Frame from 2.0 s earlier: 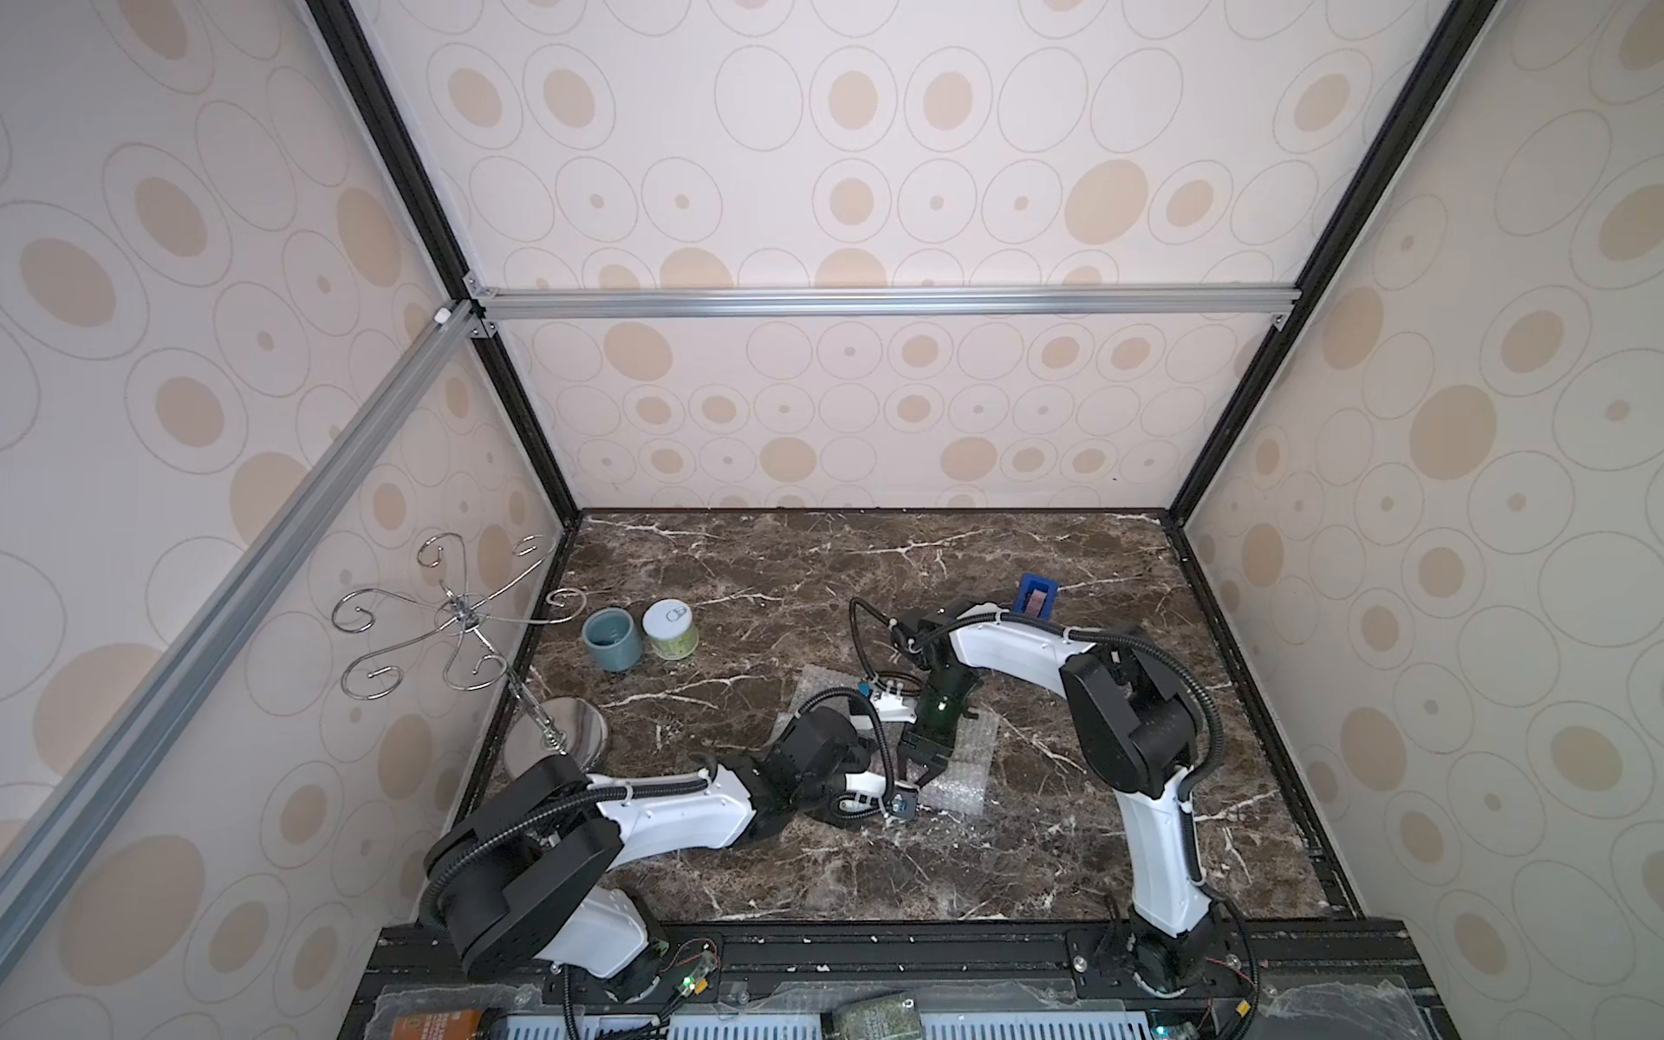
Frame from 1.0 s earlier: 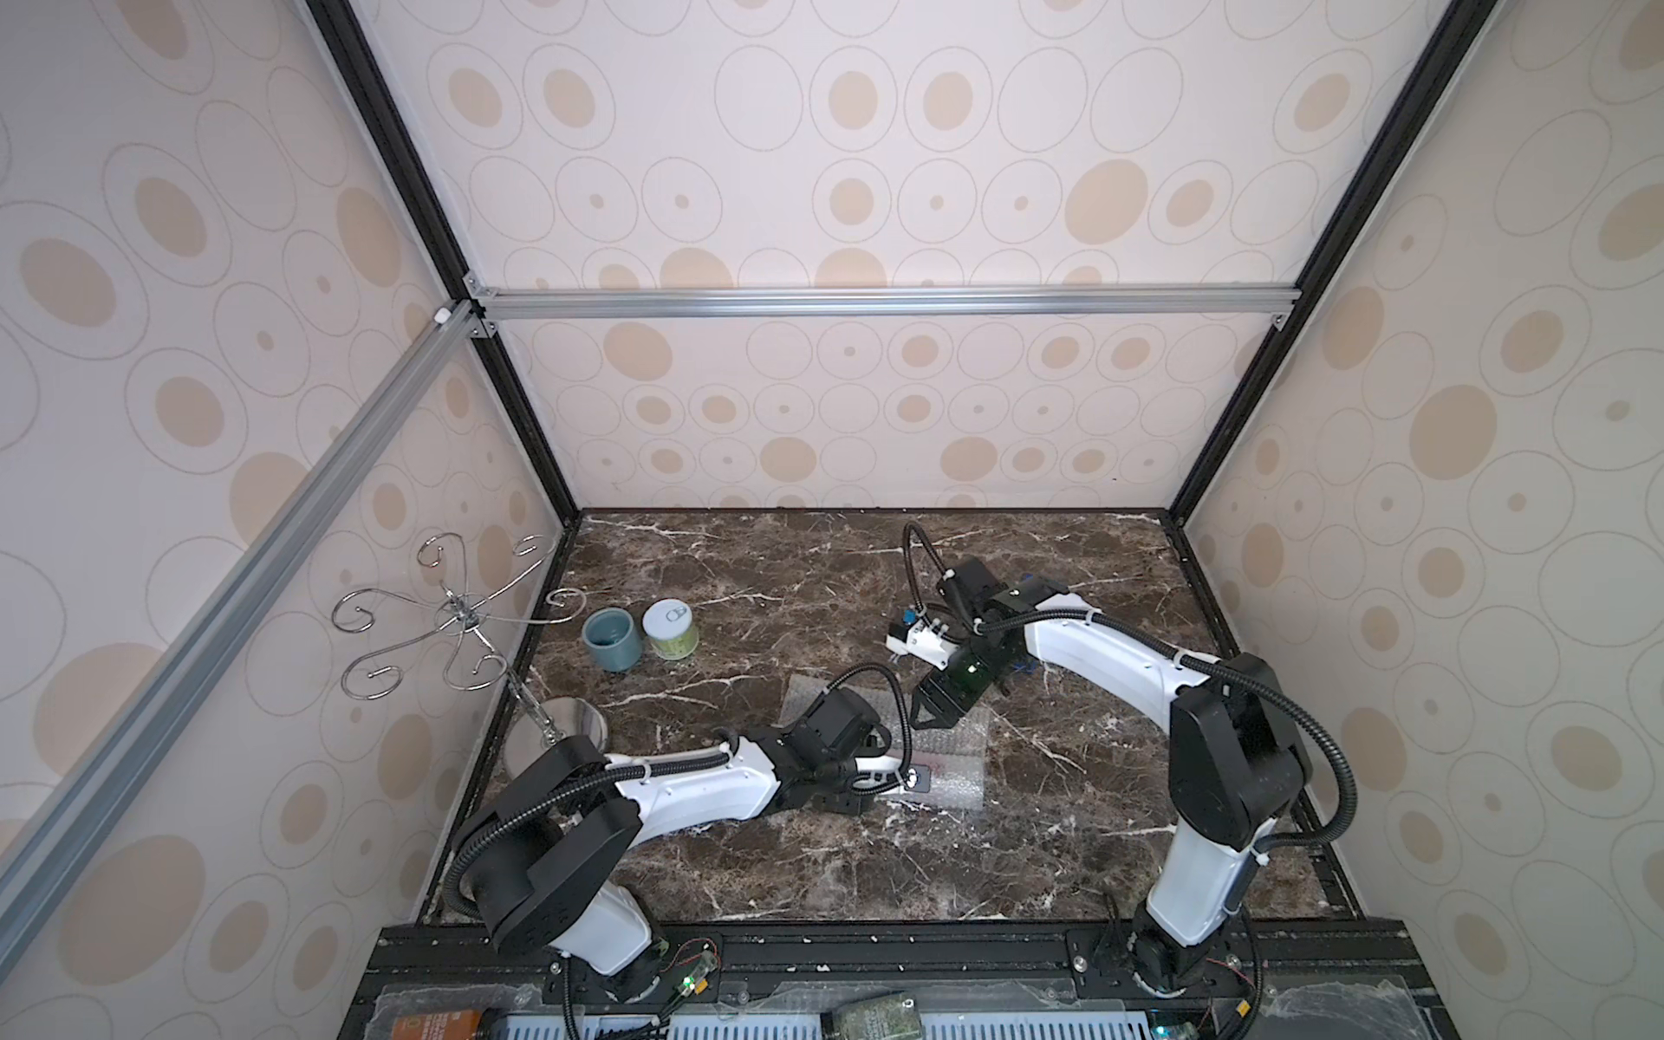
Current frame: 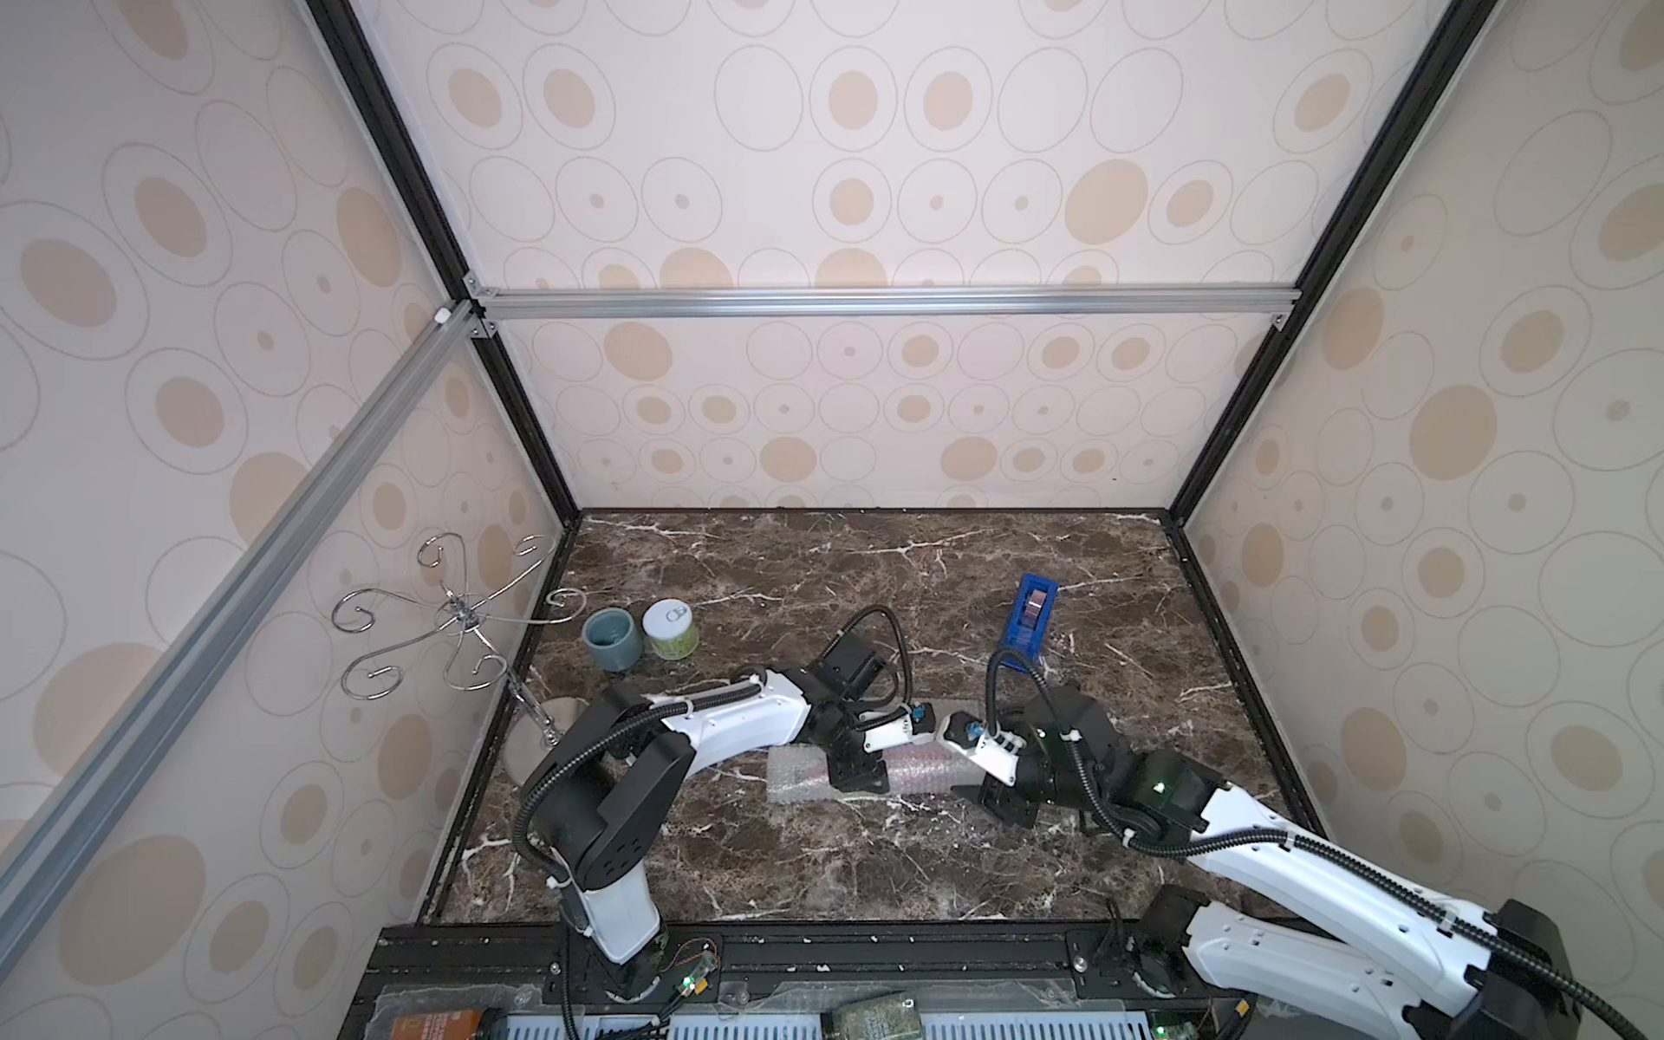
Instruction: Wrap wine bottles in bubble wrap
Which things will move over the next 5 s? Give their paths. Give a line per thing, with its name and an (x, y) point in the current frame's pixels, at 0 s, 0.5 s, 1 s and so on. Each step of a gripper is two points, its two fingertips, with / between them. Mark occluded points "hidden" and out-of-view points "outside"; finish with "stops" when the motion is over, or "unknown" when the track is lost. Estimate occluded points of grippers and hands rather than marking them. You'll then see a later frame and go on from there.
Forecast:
robot's left gripper: (880, 763)/(887, 792) (881, 771)/(889, 795) (880, 773)/(889, 794) (869, 766)/(881, 797) (830, 733)/(849, 777) (769, 695)/(802, 749) (801, 737)/(815, 795) (858, 766)/(852, 824) (872, 750)/(865, 803) stops
robot's right gripper: (954, 785)/(970, 741) (930, 818)/(927, 770) (913, 797)/(908, 752) (906, 792)/(900, 759) (906, 795)/(902, 760) (901, 791)/(904, 758) (898, 792)/(903, 766) (897, 794)/(903, 772) (898, 794)/(904, 772) (903, 770)/(914, 741) (965, 752)/(998, 754)

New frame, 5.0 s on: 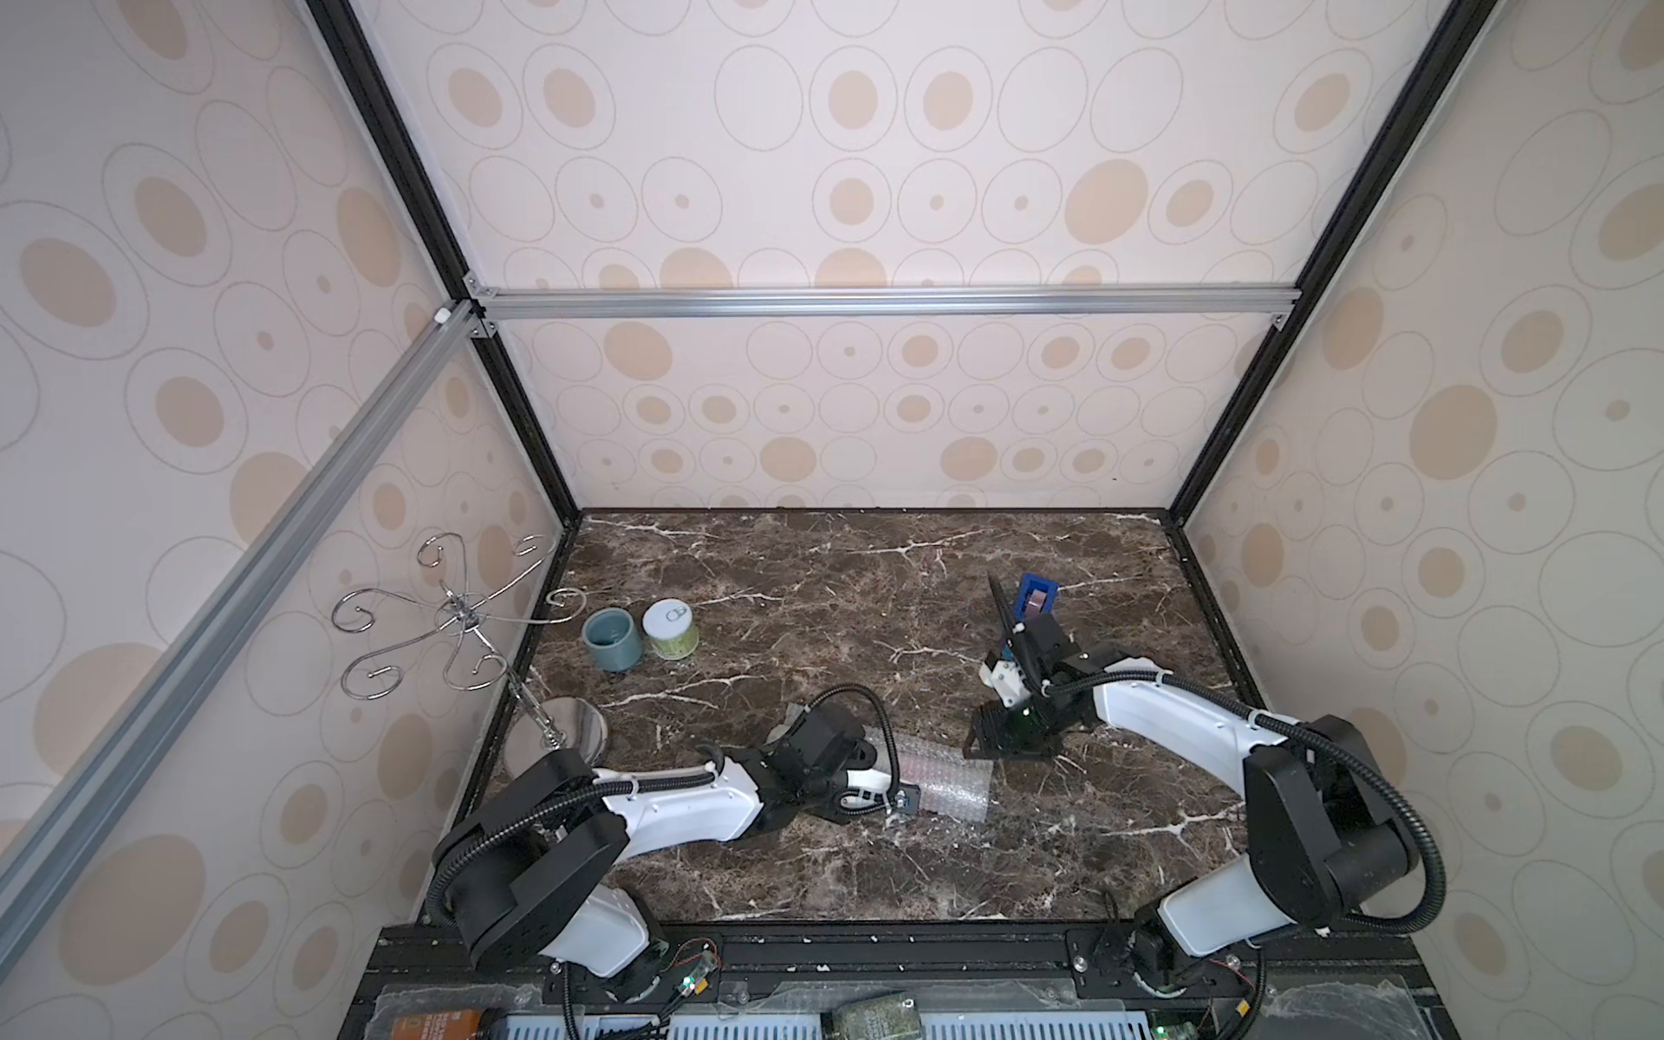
wine bottle in bubble wrap: (887, 762) (888, 768) (891, 777) (895, 786) stops
robot's left gripper: (875, 758)/(871, 792) (877, 766)/(874, 801) (879, 769)/(876, 805) (888, 779)/(882, 815) (896, 779)/(891, 813) (895, 778)/(893, 809) (894, 781)/(895, 807) (895, 783)/(897, 808) (895, 784)/(898, 807) (885, 758)/(893, 805) (861, 725)/(873, 776)
robot's right gripper: (965, 752)/(998, 754) (964, 756)/(993, 763) (968, 757)/(968, 757) (961, 752)/(968, 753) (971, 748)/(997, 747) (991, 755)/(1012, 725) (956, 836)/(961, 789) (932, 809)/(933, 759) (931, 807)/(929, 768) stops

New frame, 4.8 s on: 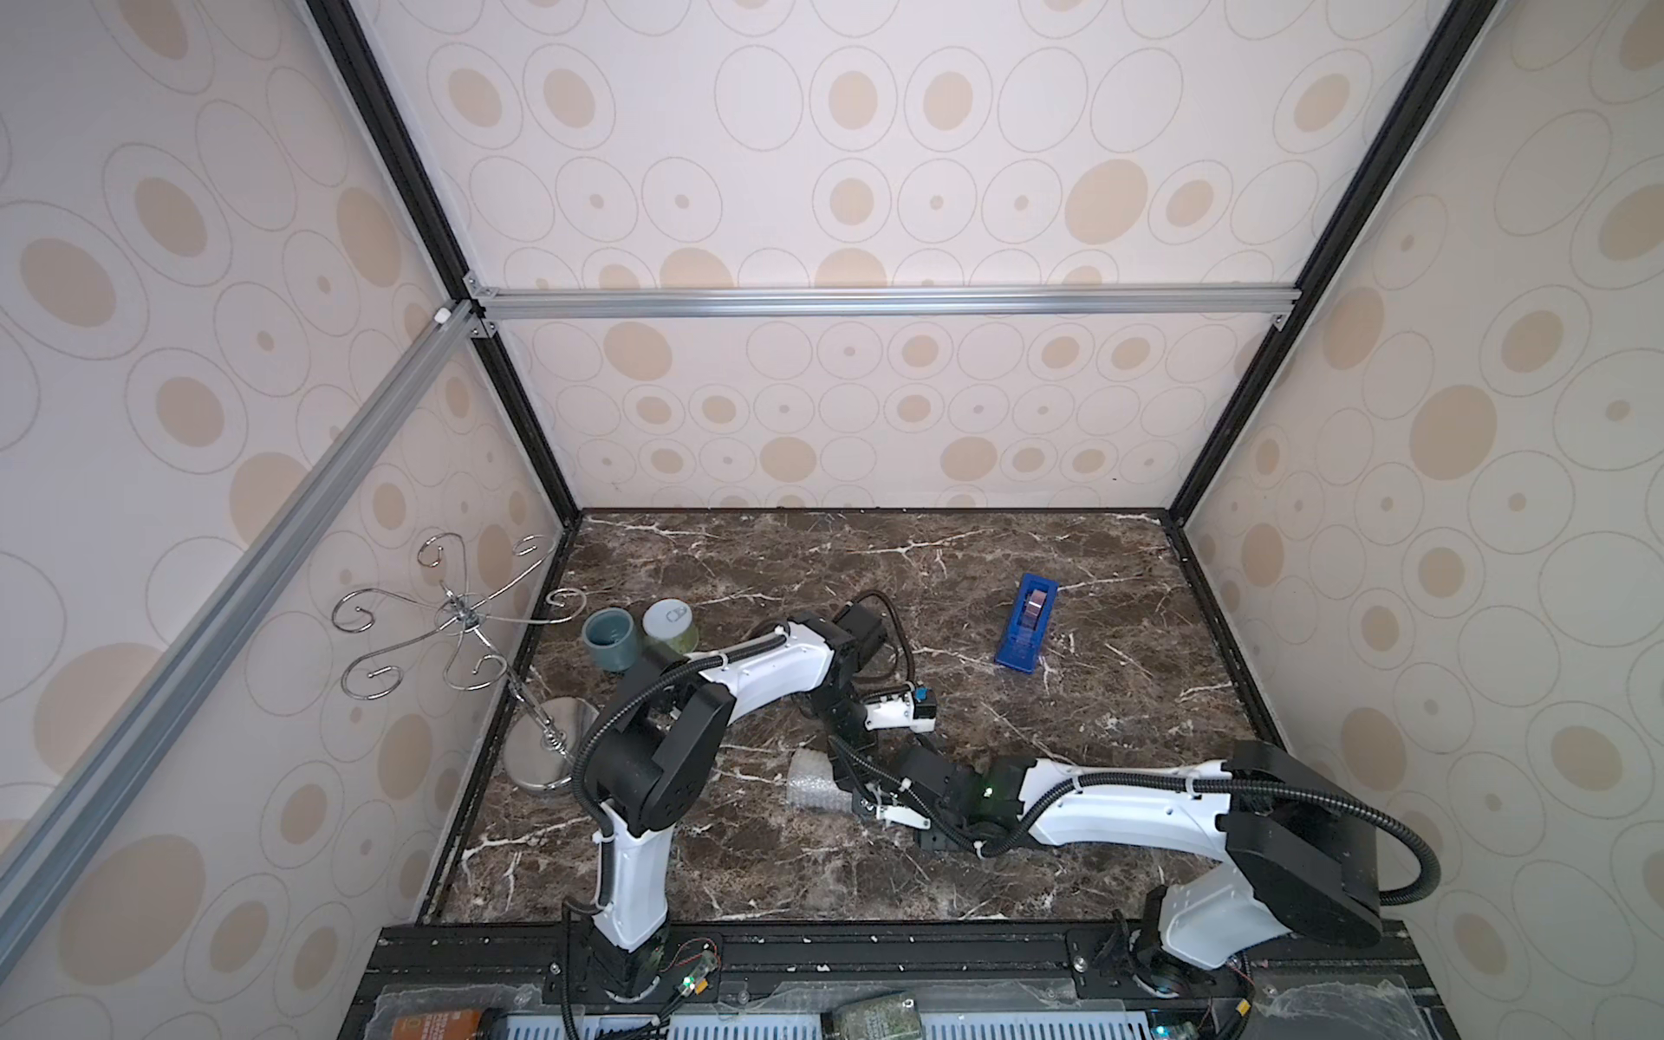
wine bottle in bubble wrap: (902, 790) (902, 793) (899, 782) (893, 765) (875, 740) (860, 711) (854, 696) stops
robot's left gripper: (874, 746)/(885, 795) (820, 679)/(844, 732) (734, 631)/(788, 668) (735, 667)/(790, 680) (795, 706)/(825, 703) (812, 715)/(837, 708) (805, 706)/(833, 699) (797, 704)/(827, 697) (798, 697)/(829, 691) (814, 675)/(840, 671) (962, 656)/(982, 660)
robot's right gripper: (926, 816)/(929, 780) (924, 814)/(932, 779) (914, 803)/(929, 771) (897, 790)/(921, 769) (866, 765)/(896, 760) (841, 716)/(869, 720) (836, 705)/(874, 710) (833, 690)/(875, 695) (839, 661)/(883, 661) (968, 611)/(1011, 619) (1068, 632)/(1096, 649)

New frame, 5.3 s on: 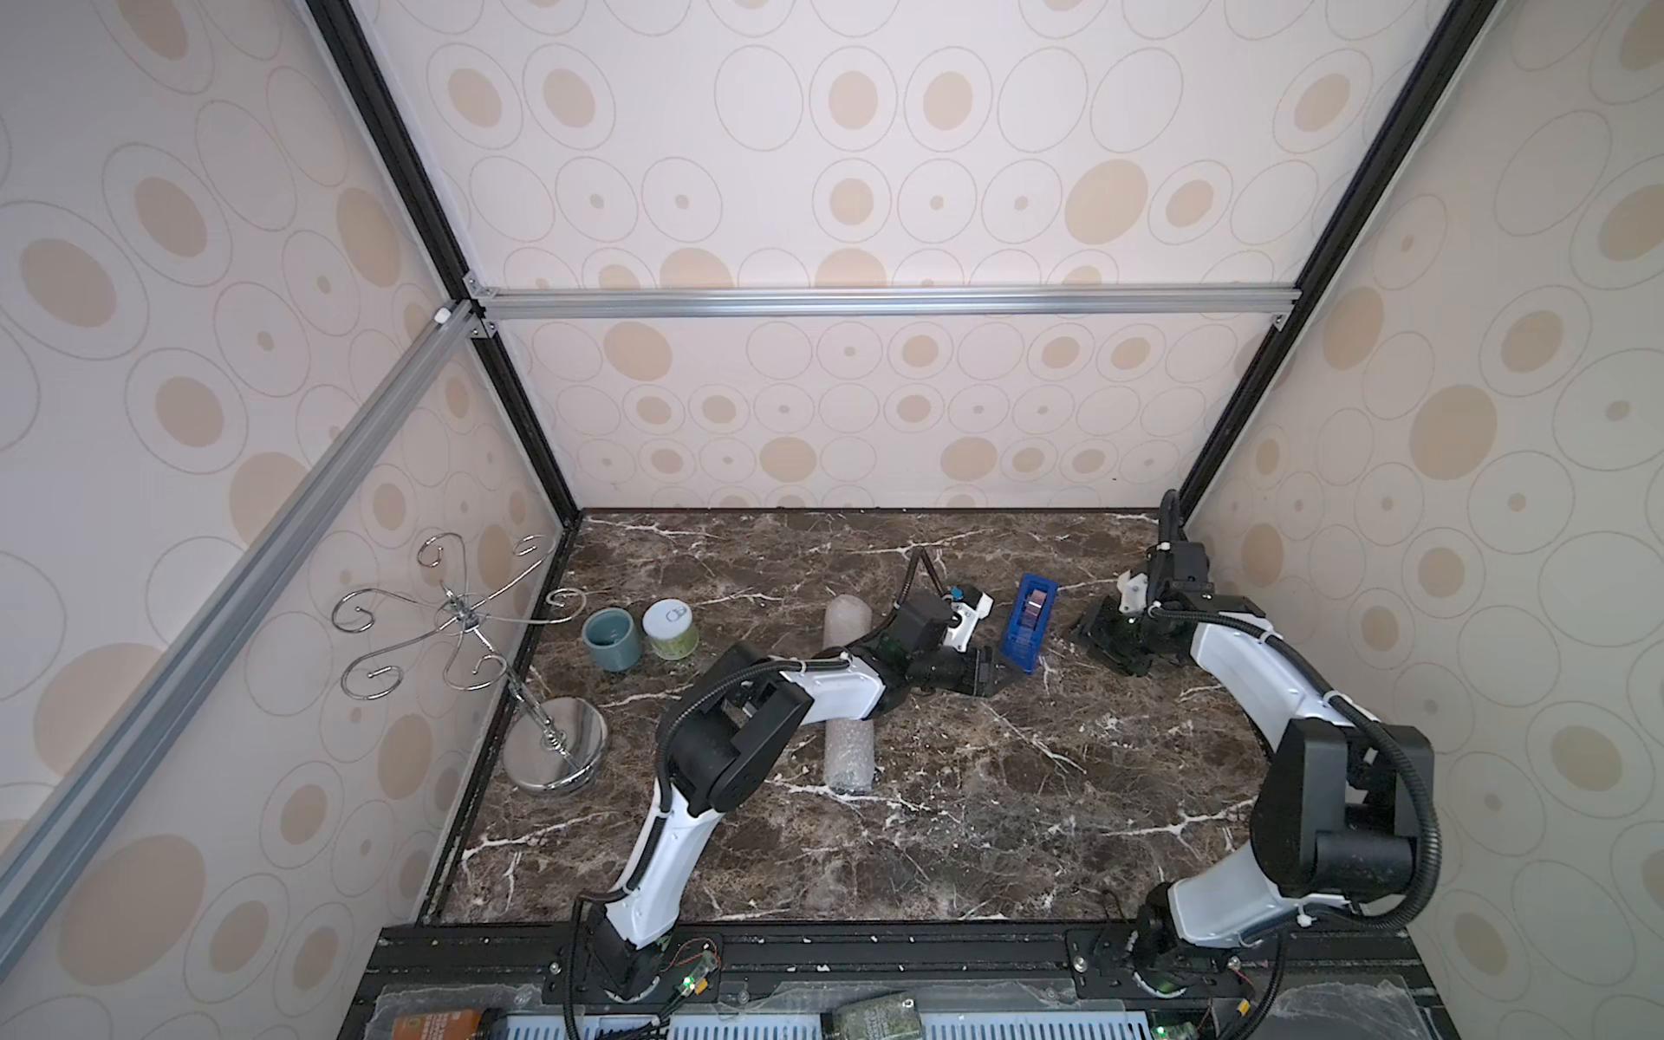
blue tape dispenser: (1027, 624) (1027, 624) (1024, 628) (1016, 638) (1008, 648) stops
robot's left gripper: (997, 666)/(1016, 667) (1014, 656)/(1031, 653) (1023, 643)/(1025, 642) (1003, 659)/(1003, 659) (996, 663)/(996, 663) (994, 664)/(994, 664) (994, 661)/(994, 661) (995, 651)/(995, 651) (987, 661)/(987, 661) (976, 677)/(976, 677) (971, 695)/(971, 695)
robot's right gripper: (1064, 633)/(1086, 650) (1048, 646)/(1067, 662) (1046, 641)/(1065, 656) (1043, 640)/(1061, 655) (1028, 652)/(1045, 669) (1005, 651)/(1021, 668) (1006, 655)/(1023, 674) (1013, 664)/(1029, 681) (1007, 662)/(1020, 678) stops

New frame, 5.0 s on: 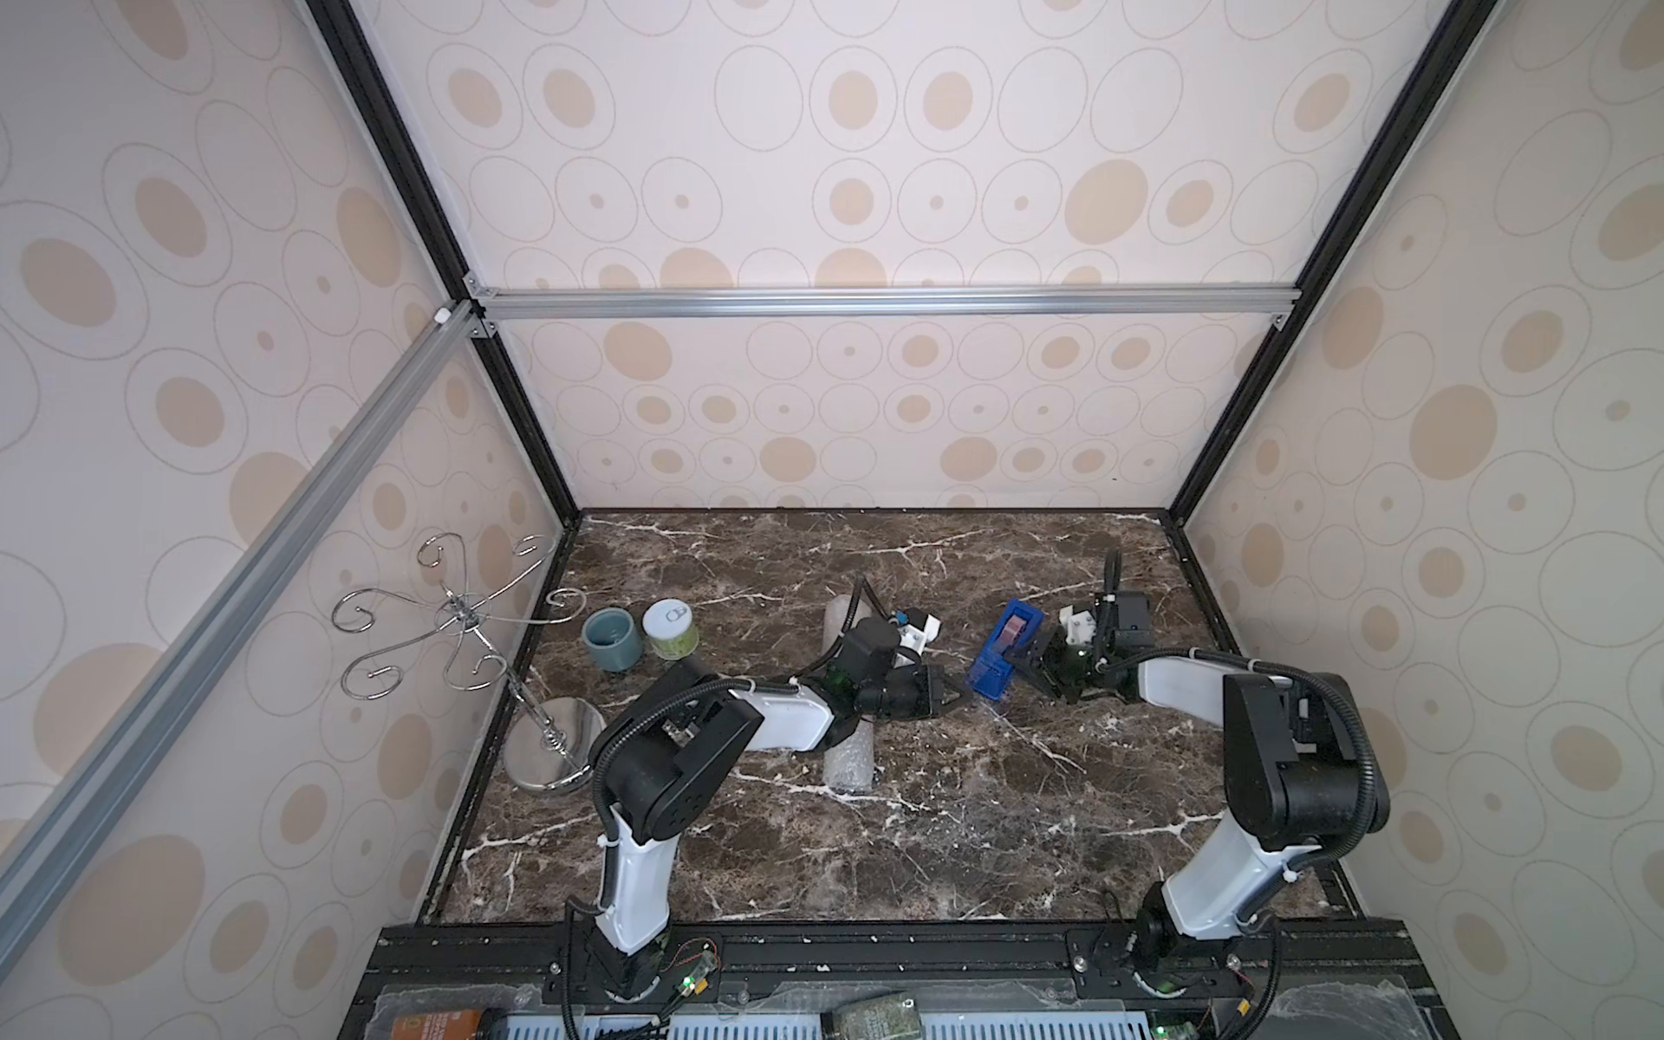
blue tape dispenser: (1004, 650) (1004, 650) (1005, 654) (1006, 655) (1003, 659) (987, 653) (972, 647) stops
robot's left gripper: (971, 695)/(971, 695) (972, 700)/(972, 700) (966, 715)/(966, 715) (962, 713)/(963, 713) (956, 721)/(956, 721) (952, 719)/(952, 719) (946, 718)/(946, 718) (940, 716)/(940, 716) (938, 716)/(938, 716) (925, 720)/(925, 720) (914, 726)/(914, 726)

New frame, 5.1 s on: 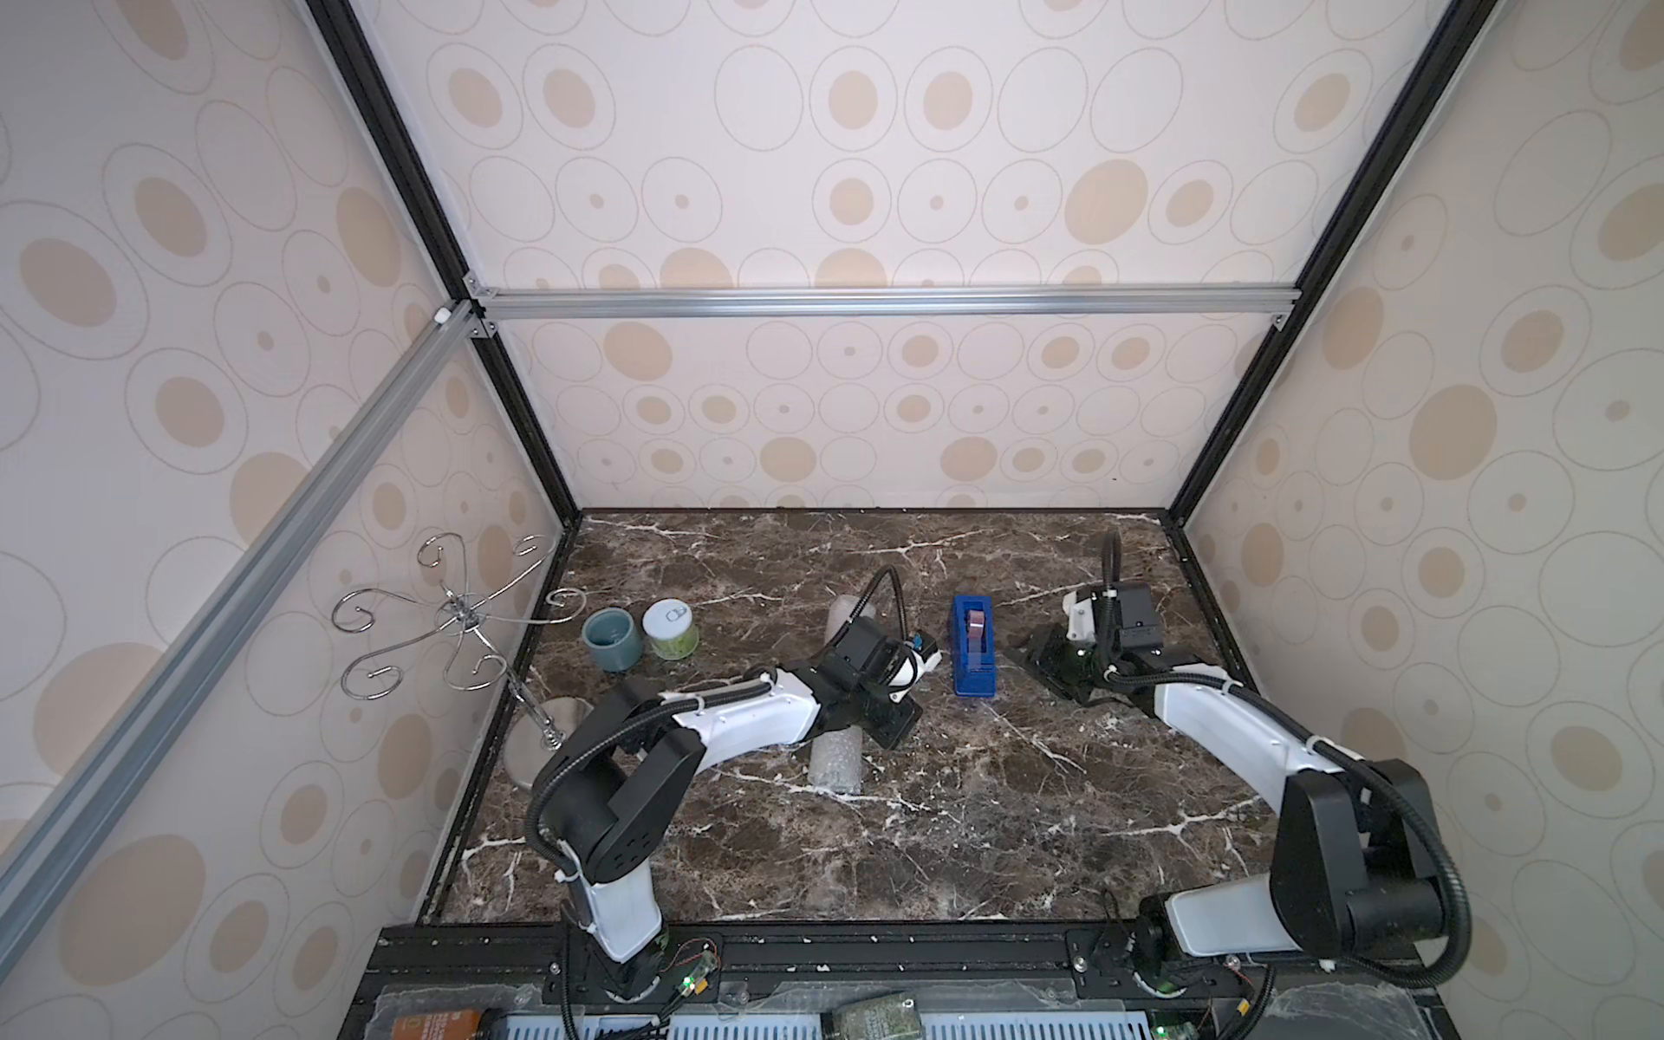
wine bottle in bubble wrap: (842, 694) (845, 694) (845, 694) (845, 694) (840, 694) (843, 693) (852, 692) (920, 702) (965, 723) (952, 731) (944, 744)
robot's left gripper: (914, 715)/(915, 715) (888, 676)/(888, 676) (839, 701)/(839, 701) (823, 700)/(823, 700) (822, 705)/(822, 705) (819, 704)/(819, 704) (813, 702)/(813, 703) (816, 705)/(816, 705) (823, 709)/(823, 709) (825, 714)/(825, 714) (832, 725)/(832, 725)
robot's right gripper: (1007, 651)/(1025, 667) (978, 665)/(1008, 682) (892, 676)/(925, 689) (853, 700)/(890, 717) (842, 699)/(879, 721) (823, 690)/(854, 716) (822, 695)/(846, 708) (904, 714)/(935, 713) (948, 738)/(978, 724) (928, 753)/(966, 733) (910, 756)/(947, 742)

